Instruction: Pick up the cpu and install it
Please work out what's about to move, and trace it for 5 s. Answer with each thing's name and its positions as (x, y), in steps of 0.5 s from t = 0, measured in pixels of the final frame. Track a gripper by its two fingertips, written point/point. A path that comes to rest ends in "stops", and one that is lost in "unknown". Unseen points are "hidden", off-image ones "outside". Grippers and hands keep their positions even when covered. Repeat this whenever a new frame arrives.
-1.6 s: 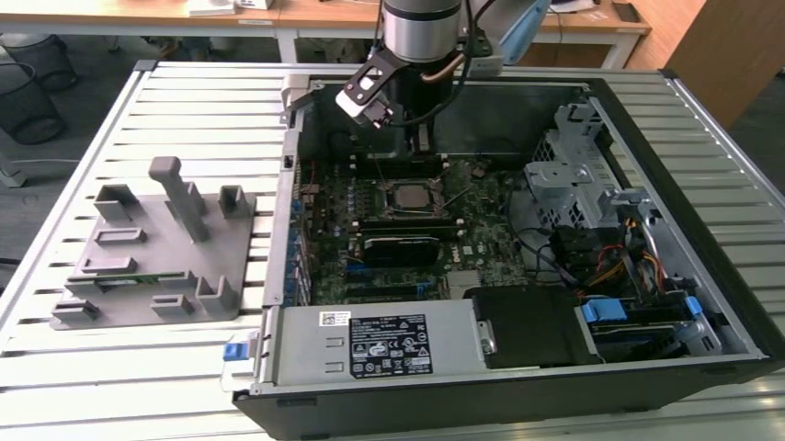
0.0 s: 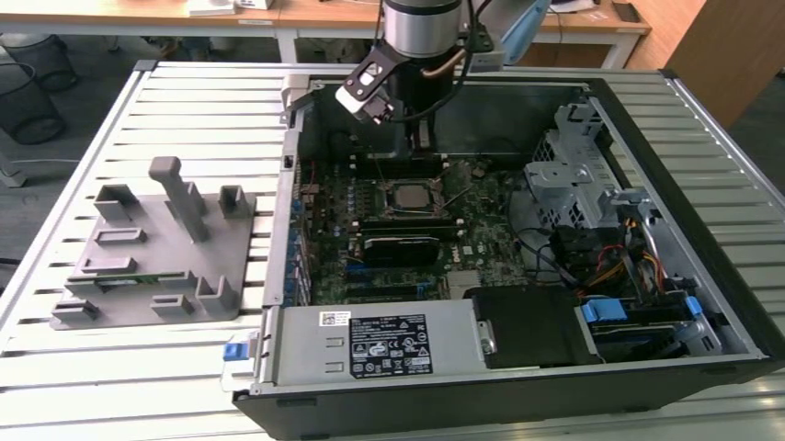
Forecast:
gripper: (416, 174)/(416, 174) (416, 173)/(416, 173) (416, 171)/(416, 171) (417, 166)/(417, 166) (417, 164)/(417, 164) (419, 165)/(419, 165) (423, 165)/(423, 165) (426, 165)/(425, 165) (427, 165)/(427, 165) stops

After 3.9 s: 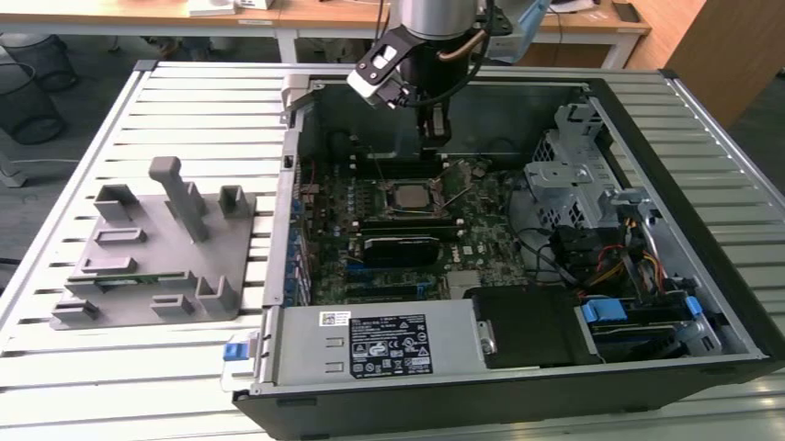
gripper: (427, 165)/(427, 165) (429, 165)/(429, 165) (432, 165)/(432, 165) (435, 165)/(435, 165) (438, 165)/(438, 165) (442, 165)/(442, 165) (446, 165)/(446, 164) (449, 165)/(449, 164) (452, 165)/(452, 164) (455, 165)/(455, 164) (459, 164)/(459, 164)

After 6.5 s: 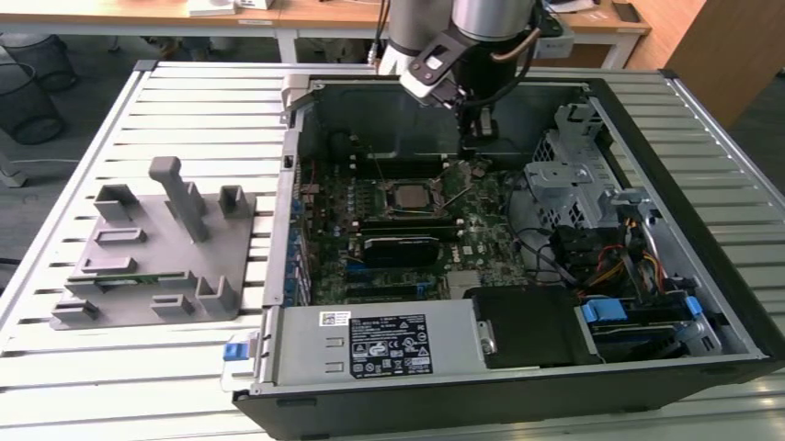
gripper: (465, 164)/(465, 164) (468, 166)/(468, 165) (471, 169)/(470, 169) (474, 171)/(474, 171) (479, 173)/(479, 173) (482, 174)/(482, 174) (481, 178)/(481, 178) stops

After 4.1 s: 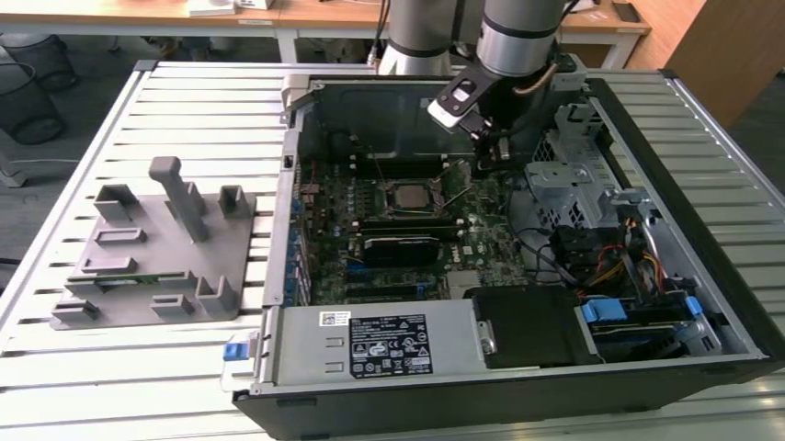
gripper: (478, 183)/(478, 182) (477, 182)/(477, 182) (476, 181)/(476, 181) (474, 181)/(474, 180) (473, 181)/(473, 180) (471, 181)/(471, 181) (470, 181)/(470, 181) (469, 182)/(469, 181) (466, 183)/(466, 183) stops

